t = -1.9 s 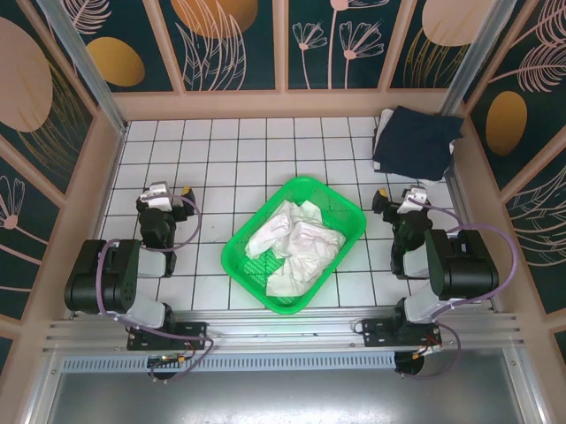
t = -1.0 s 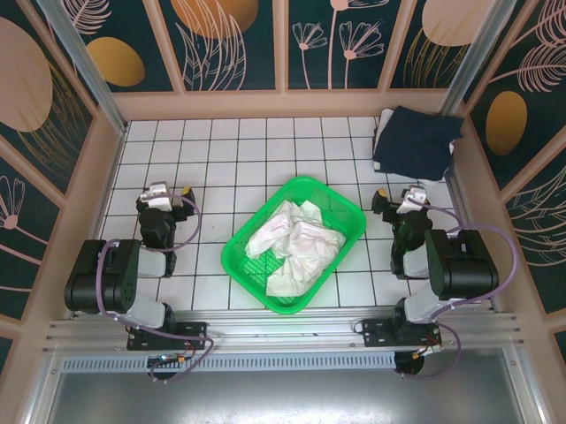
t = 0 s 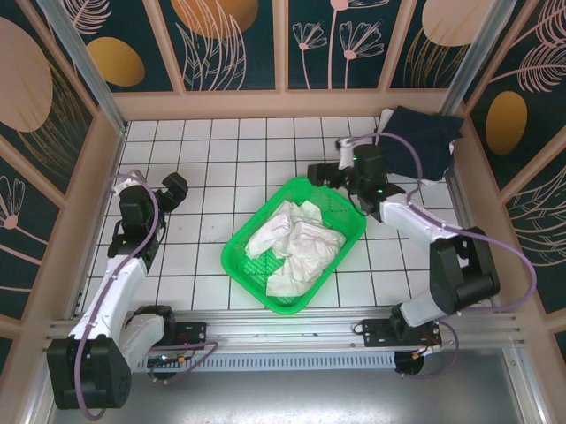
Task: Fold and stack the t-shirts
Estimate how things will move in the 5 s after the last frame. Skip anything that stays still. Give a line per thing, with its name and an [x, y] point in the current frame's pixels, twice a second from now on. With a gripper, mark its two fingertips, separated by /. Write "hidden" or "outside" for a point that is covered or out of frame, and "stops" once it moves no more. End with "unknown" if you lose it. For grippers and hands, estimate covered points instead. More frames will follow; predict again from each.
green plastic basket: [294, 245] [289, 238] [275, 205] [272, 197] [268, 189] [239, 177] [203, 164] [168, 151] [153, 150] stops
white printed t-shirt: [295, 246] [291, 240] [277, 208] [274, 197] [270, 187] [240, 177] [204, 168] [167, 158] [153, 158] stops
left gripper: [173, 177]/[184, 184] [185, 180]/[194, 188] [195, 181]/[203, 190] [233, 199]/[234, 208] [271, 217]/[266, 226] [259, 203]/[256, 210] [235, 182]/[235, 187] [210, 160]/[215, 163] [197, 153]/[203, 156] [190, 149]/[202, 152] [170, 137]/[183, 140]
right gripper: [312, 181]/[313, 170] [316, 196]/[314, 188] [327, 186]/[326, 181] [335, 181]/[336, 173] [343, 175]/[345, 165] [351, 179]/[354, 169] [359, 186]/[363, 175] [366, 193]/[371, 182] stops

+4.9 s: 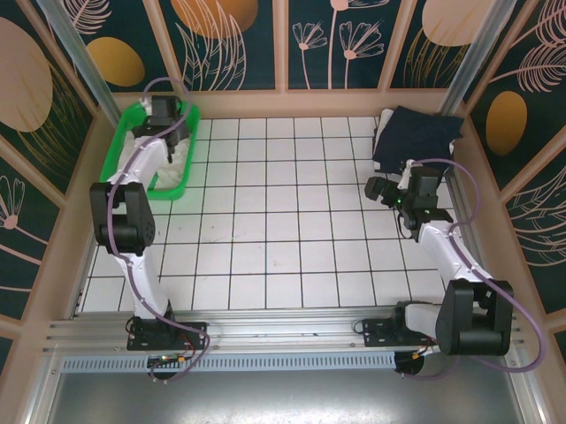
white printed t-shirt: [151, 158] [152, 159] [150, 150] [150, 112] [213, 104] [275, 97] [285, 188] [285, 188] [295, 169] [305, 150] [307, 166]
left gripper: [170, 136]/[184, 140] [170, 141]/[179, 144] [162, 129]/[167, 131] [140, 59]/[145, 62] [193, 46]/[198, 50] [247, 33]/[250, 37] [253, 155]/[256, 166] [276, 179]/[277, 187] [253, 154]/[254, 160] [230, 129]/[232, 133] [256, 166]/[256, 173]
right gripper: [368, 192]/[373, 181] [368, 193]/[374, 183] [369, 194]/[374, 184] [368, 195]/[373, 185] [366, 195]/[371, 184] [364, 194]/[370, 184] [334, 211]/[337, 200] [328, 188]/[329, 180] [359, 162]/[361, 156] [391, 136]/[393, 132] [380, 172]/[383, 165]

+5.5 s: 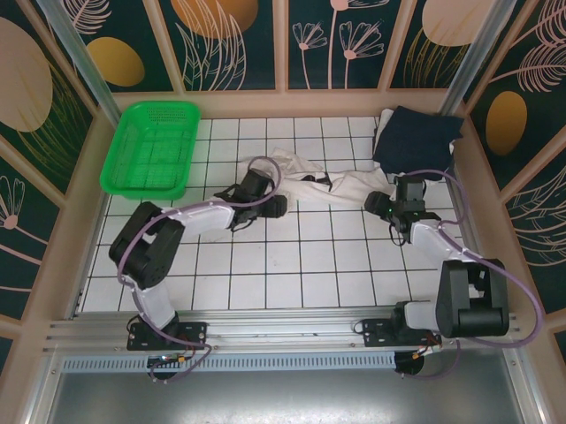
white printed t-shirt: [310, 182] [310, 182] [314, 177] [308, 165] [302, 153] [296, 152] [292, 166] [287, 181] [287, 192] [287, 199] [289, 200]
left gripper: [281, 203]/[281, 213] [280, 205]/[280, 209] [259, 163]/[260, 167] [237, 151]/[239, 155] [215, 140]/[218, 144] [209, 147]/[212, 151] [226, 181]/[228, 185] [243, 215]/[244, 219] [238, 225]/[240, 230] [236, 230]/[238, 235] [243, 188]/[245, 195]
right gripper: [369, 208]/[373, 198] [378, 202]/[380, 198] [379, 178]/[381, 173] [377, 172]/[379, 168] [375, 167]/[376, 163] [365, 172]/[367, 168] [346, 192]/[347, 187] [326, 211]/[327, 207] [321, 215]/[322, 207] [307, 214]/[308, 208] [329, 216]/[330, 212]

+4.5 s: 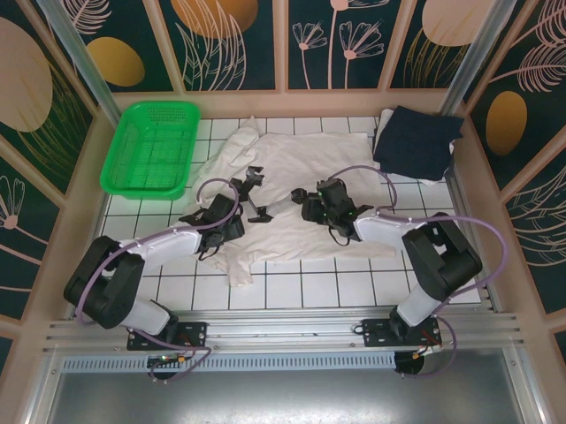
left gripper: [236, 230]/[238, 235] [243, 188]/[245, 195] [220, 155]/[227, 159] [221, 190]/[226, 197] [222, 226]/[224, 234] [225, 257]/[224, 267] [232, 269]/[231, 277] [228, 268]/[228, 273] [223, 257]/[223, 262] [234, 231]/[235, 235] [245, 204]/[247, 209]
right gripper: [307, 214]/[308, 208] [329, 216]/[330, 212] [329, 219]/[330, 214] [320, 223]/[321, 216] [311, 226]/[312, 218] [309, 226]/[309, 216] [328, 215]/[329, 206] [330, 215]/[331, 205] [330, 217]/[331, 208] [322, 226]/[323, 219] [314, 236]/[314, 230]

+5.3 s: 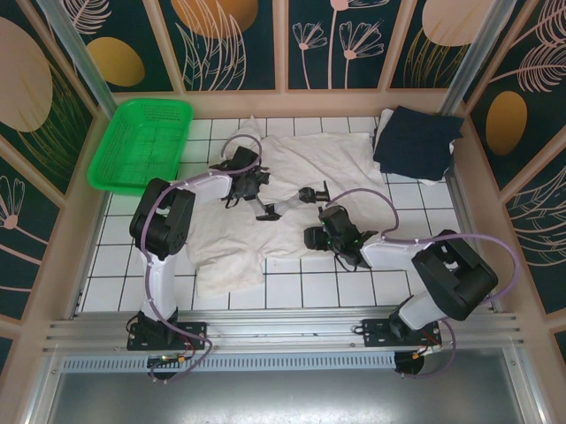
white printed t-shirt: [283, 206] [280, 209] [277, 218] stops
left gripper: [252, 188]/[254, 193] [240, 190]/[242, 195] [237, 175]/[242, 181] [230, 142]/[238, 145] [232, 149]/[236, 152] [230, 151]/[234, 153] [236, 150]/[241, 153] [245, 148]/[249, 151] [254, 146]/[258, 150] [255, 153]/[260, 157] [255, 163]/[261, 167]
right gripper: [310, 241]/[310, 237] [307, 240]/[307, 235] [313, 229]/[314, 221] [328, 215]/[329, 206] [325, 218]/[326, 209] [324, 215]/[325, 206] [324, 216]/[325, 207] stops

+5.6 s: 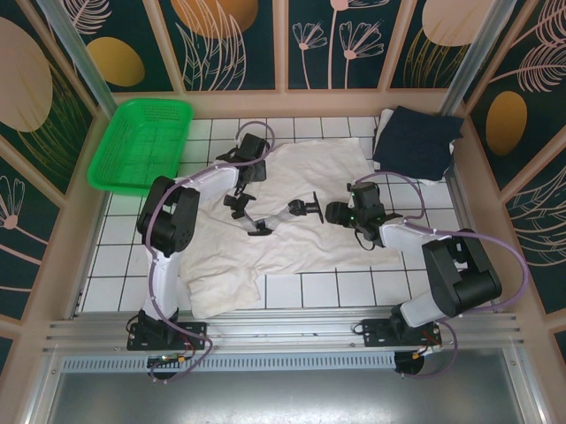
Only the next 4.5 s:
left gripper: [255, 174]/[262, 179] [249, 188]/[253, 192] [248, 176]/[252, 179] [245, 151]/[249, 154] [233, 149]/[238, 152] [223, 148]/[229, 151] [233, 149]/[241, 152] [241, 147]/[247, 150] [238, 140]/[242, 143] [225, 132]/[230, 135]

